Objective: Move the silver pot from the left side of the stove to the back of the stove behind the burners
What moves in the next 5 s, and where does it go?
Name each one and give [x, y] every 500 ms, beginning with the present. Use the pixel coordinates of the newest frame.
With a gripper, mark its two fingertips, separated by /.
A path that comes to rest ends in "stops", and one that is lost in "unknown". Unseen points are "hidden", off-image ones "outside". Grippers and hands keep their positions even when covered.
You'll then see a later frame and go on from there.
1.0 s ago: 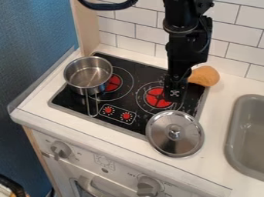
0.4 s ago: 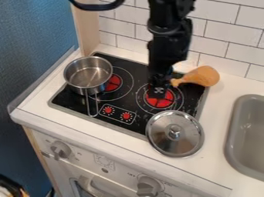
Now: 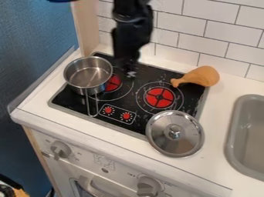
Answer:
silver pot with wire handle: [88, 76] [90, 77] [92, 77] [89, 77] [82, 76] [85, 69] [113, 53] [128, 58] [132, 62] [132, 64] [132, 65]
black robot gripper: [128, 81]/[125, 69] [118, 87]/[111, 74] [107, 94]/[97, 80] [101, 95]/[92, 84] [95, 90]/[92, 85] [97, 80]/[94, 76] [123, 65]/[120, 61] [137, 70]/[135, 66] [140, 75]/[137, 71] [145, 83]/[136, 70] [147, 79]/[137, 62]

